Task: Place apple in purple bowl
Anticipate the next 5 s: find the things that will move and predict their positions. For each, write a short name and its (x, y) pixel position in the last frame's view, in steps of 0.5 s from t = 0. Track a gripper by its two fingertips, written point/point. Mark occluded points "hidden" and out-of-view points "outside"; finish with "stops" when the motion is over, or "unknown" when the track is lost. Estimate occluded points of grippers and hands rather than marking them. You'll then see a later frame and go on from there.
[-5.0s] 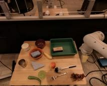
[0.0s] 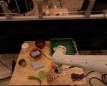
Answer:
robot's right gripper: (59, 71)/(53, 60) (58, 71)/(52, 61) (58, 72)/(52, 61) (56, 70)/(49, 61) (56, 68)/(47, 61) (58, 67)/(47, 61) (58, 65)/(47, 62) (58, 65)/(47, 62) (57, 65)/(47, 63) (57, 66)/(46, 64) (57, 66)/(47, 65)

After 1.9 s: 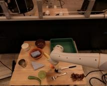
red apple: (52, 65) (53, 65) (53, 65) (53, 65) (53, 65) (53, 65) (53, 65) (52, 64) (52, 62) (51, 60) (51, 58)
robot's right gripper: (56, 69)/(47, 61) (57, 67)/(47, 62) (58, 66)/(47, 62) (58, 65)/(47, 62) (58, 65)/(47, 63) (57, 66)/(46, 64) (57, 66)/(47, 65) (58, 66)/(48, 65) (55, 67)/(50, 66) (53, 65)/(52, 64) (53, 63)/(52, 63)

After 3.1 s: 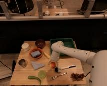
red apple: (53, 65) (52, 63) (52, 61) (51, 59) (51, 57) (50, 55) (50, 54) (49, 52) (49, 50) (48, 48) (48, 46)
robot's right gripper: (57, 66)/(47, 65) (57, 66)/(48, 65) (55, 67)/(50, 66) (53, 64)/(52, 64) (53, 63)/(52, 63) (52, 60)/(51, 60) (50, 57)/(50, 57) (49, 54)/(48, 54) (48, 51)/(47, 51) (48, 49)/(47, 49) (46, 47)/(46, 47)

